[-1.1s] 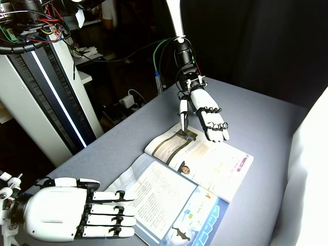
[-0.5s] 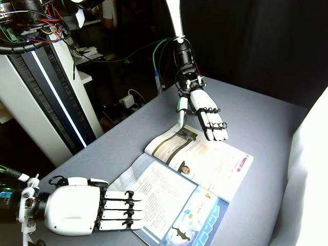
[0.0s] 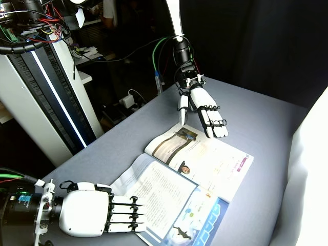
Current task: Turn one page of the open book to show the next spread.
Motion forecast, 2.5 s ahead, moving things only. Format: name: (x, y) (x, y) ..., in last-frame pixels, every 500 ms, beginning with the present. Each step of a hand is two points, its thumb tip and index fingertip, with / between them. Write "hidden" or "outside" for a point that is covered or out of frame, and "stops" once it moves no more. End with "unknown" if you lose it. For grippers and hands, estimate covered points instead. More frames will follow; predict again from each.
book page with blue illustration: (167, 203) (181, 192) (196, 165) (198, 156) (199, 154) (199, 159)
left robot hand: (112, 189)/(146, 201) (129, 174)/(163, 185) (156, 141)/(187, 142) (147, 94)/(172, 83) (138, 84)/(162, 67) (121, 118)/(159, 105)
right robot hand: (182, 126)/(210, 137) (183, 123)/(210, 136) (186, 120)/(212, 132) (190, 119)/(211, 129) (192, 118)/(212, 128) (189, 112)/(218, 119)

